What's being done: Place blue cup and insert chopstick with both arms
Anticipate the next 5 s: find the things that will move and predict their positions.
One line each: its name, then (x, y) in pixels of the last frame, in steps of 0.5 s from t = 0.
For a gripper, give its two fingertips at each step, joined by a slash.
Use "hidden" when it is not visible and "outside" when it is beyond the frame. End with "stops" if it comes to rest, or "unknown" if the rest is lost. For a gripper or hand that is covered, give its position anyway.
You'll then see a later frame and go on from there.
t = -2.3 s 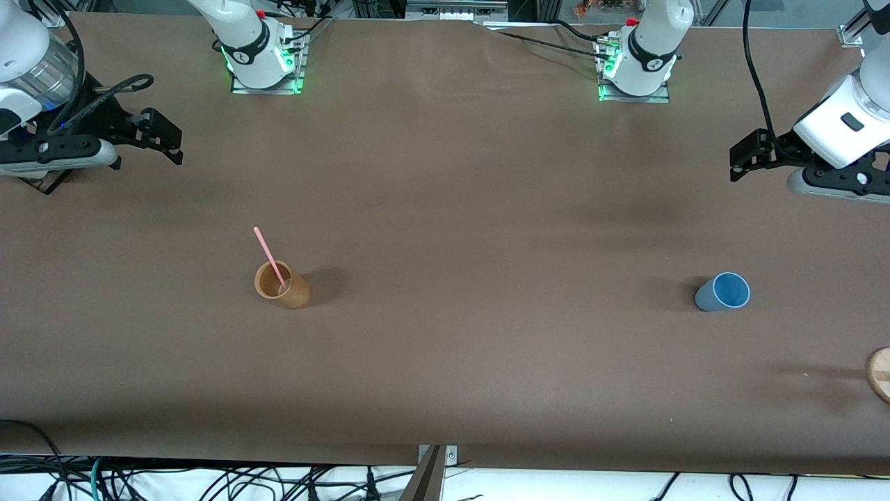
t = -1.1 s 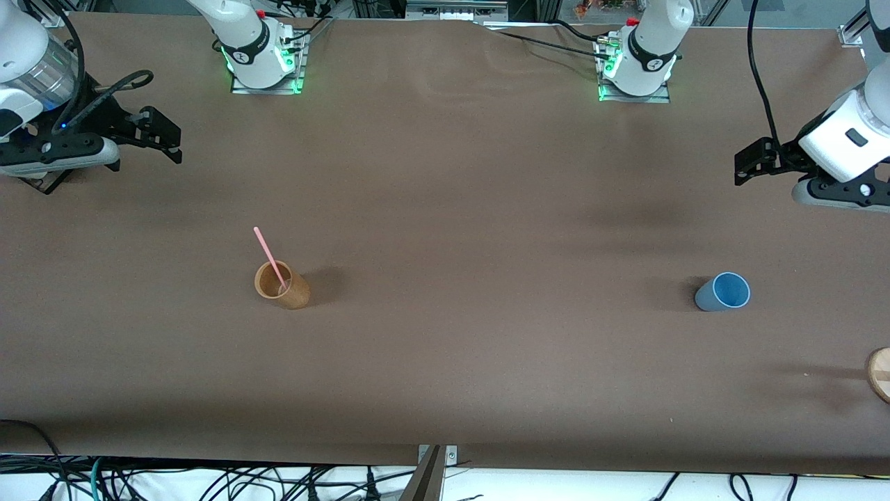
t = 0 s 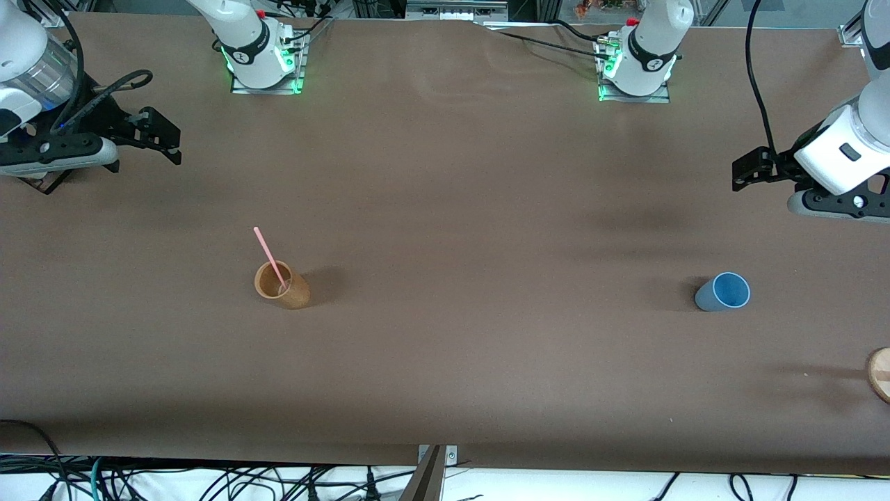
blue cup: (722, 292) (722, 292) (722, 292) (722, 292) (722, 292) (660, 276) (597, 261) (546, 247) (504, 234) (466, 223) (466, 223)
pink chopstick: (273, 262) (273, 262) (273, 262) (273, 262) (273, 262) (273, 262) (273, 262) (272, 262) (272, 262) (272, 259) (281, 228)
robot's left gripper: (737, 185)/(794, 190) (748, 200)/(803, 205) (758, 265)/(804, 280) (722, 288)/(758, 307) (724, 294)/(738, 303) (722, 300)/(724, 301) (629, 274)/(631, 274) (531, 238)/(533, 238) (480, 226)/(483, 226) (479, 222)/(510, 224) (554, 224)/(599, 220)
robot's right gripper: (119, 167)/(176, 161) (121, 176)/(178, 169) (149, 223)/(200, 215) (207, 243)/(250, 241) (233, 247)/(274, 245) (245, 255)/(280, 254) (258, 256)/(279, 255) (265, 255)/(274, 255) (267, 255)/(272, 255) (266, 254)/(270, 254) (261, 231)/(265, 231)

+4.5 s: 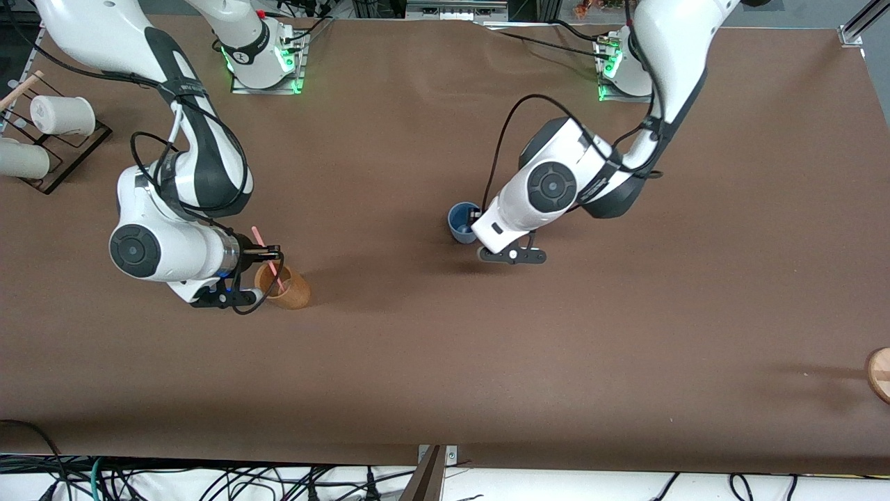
pink chopstick: (271, 262) (280, 231) (289, 199) (362, 186) (448, 184) (469, 183) (471, 189) (471, 191) (470, 177) (470, 168) (470, 168)
robot's left gripper: (477, 223)/(506, 225) (547, 222)/(591, 219) (662, 232)/(711, 236) (742, 202)/(796, 212) (749, 196)/(804, 202) (755, 194)/(808, 196) (753, 204)/(808, 207) stops
robot's right gripper: (267, 255)/(270, 255) (262, 234)/(266, 234) (260, 189)/(264, 189) (353, 166)/(358, 167) (454, 169)/(458, 170) (473, 166)/(477, 168) (474, 178)/(478, 179) (474, 182)/(478, 183) (466, 171)/(470, 173) stops

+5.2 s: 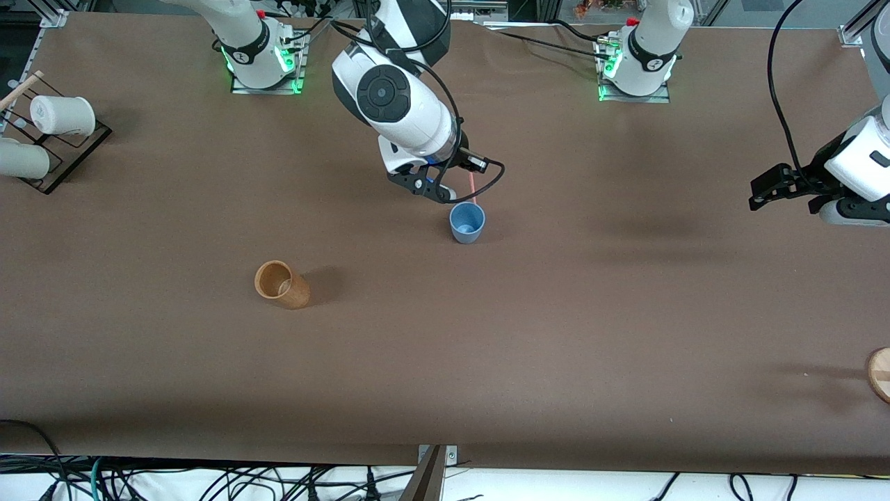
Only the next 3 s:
pink chopstick: (470, 167) (467, 179) (464, 190) (466, 196) stops
robot's right gripper: (466, 166)/(470, 168) (457, 175)/(461, 176) (455, 184)/(463, 187) (435, 188)/(466, 202) (331, 205)/(371, 221) (187, 201)/(238, 202) (139, 173)/(196, 170)

